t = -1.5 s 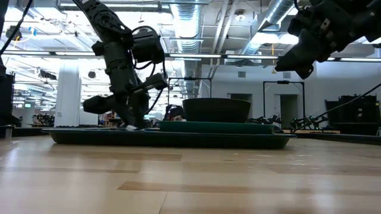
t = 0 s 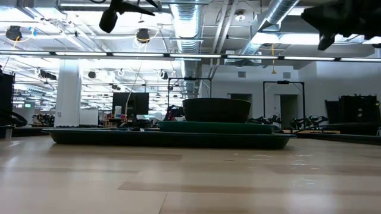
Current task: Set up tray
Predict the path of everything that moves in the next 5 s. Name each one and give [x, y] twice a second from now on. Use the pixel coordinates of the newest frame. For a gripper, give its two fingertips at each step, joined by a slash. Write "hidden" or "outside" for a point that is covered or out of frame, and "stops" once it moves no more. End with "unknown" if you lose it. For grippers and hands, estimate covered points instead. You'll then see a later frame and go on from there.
robot's left gripper: [156, 13]/[159, 7] [156, 11]/[158, 6] [157, 9]/[159, 3] outside outside outside outside [82, 31]/[77, 28] [72, 29]/[64, 24] stops
robot's right gripper: [303, 12]/[301, 15] [303, 23]/[301, 25] [299, 53]/[298, 55] stops

